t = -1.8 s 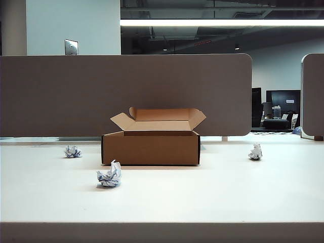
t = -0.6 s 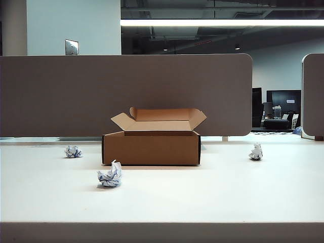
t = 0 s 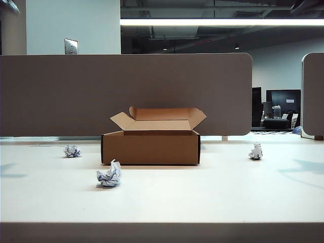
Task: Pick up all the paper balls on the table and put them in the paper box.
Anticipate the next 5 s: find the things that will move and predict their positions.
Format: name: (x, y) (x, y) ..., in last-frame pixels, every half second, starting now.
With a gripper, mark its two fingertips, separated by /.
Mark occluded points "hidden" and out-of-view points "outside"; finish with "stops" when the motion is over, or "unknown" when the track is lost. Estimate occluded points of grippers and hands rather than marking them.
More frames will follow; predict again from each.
crumpled paper ball: (72, 151) (72, 151) (72, 151) (72, 151) (72, 151) (72, 151) (72, 151) (70, 151) (70, 149) (105, 120) hidden
crumpled paper ball: (256, 152) (256, 152) (256, 152) (256, 152) (256, 152) (256, 152) (256, 152) (256, 152) (255, 149) (214, 110) hidden
robot's left gripper: (12, 10)/(13, 10) (57, 78)/(62, 78) (68, 117)/(82, 118) (72, 136)/(86, 135) (68, 152)/(84, 151) (69, 154)/(85, 153) (68, 155)/(84, 154) (68, 155)/(83, 154) (74, 154)/(76, 154) (95, 117)/(97, 116) (135, 108)/(141, 106)
robot's right gripper: (294, 10)/(295, 10) (268, 67)/(268, 67) (242, 118)/(262, 118) (246, 129)/(266, 128) (242, 140)/(262, 140) (241, 139)/(260, 141) (244, 147)/(264, 149) (248, 158)/(261, 159) (252, 157)/(255, 157) (214, 104)/(216, 105) (175, 97)/(179, 99)

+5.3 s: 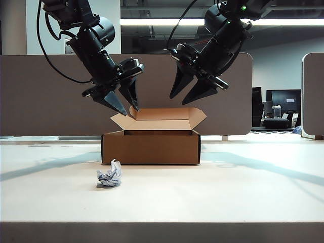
crumpled paper ball: (109, 175) (109, 175) (109, 175) (109, 175) (109, 175) (109, 175) (109, 175) (120, 157) (130, 140) hidden hidden
robot's left gripper: (127, 114)/(139, 110) (116, 95)/(127, 90) (94, 51)/(107, 45) (99, 111)/(111, 109) (101, 162)/(116, 162) (100, 165)/(119, 164) (100, 171)/(118, 172) (107, 184)/(109, 184) (146, 105)/(148, 105) (136, 90)/(151, 90) (132, 61)/(133, 61)
robot's right gripper: (171, 98)/(183, 103) (176, 80)/(187, 87) (215, 45)/(230, 51) (244, 42)/(256, 45) (247, 43)/(259, 46) (248, 43)/(260, 46) (249, 44)/(261, 47) stops

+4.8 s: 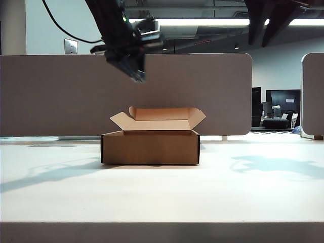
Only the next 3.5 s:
robot's left gripper: (139, 81)/(146, 80) (108, 5)/(109, 4) outside outside outside outside outside outside
robot's right gripper: (252, 45)/(264, 47) (260, 9)/(260, 10) outside outside outside outside outside outside

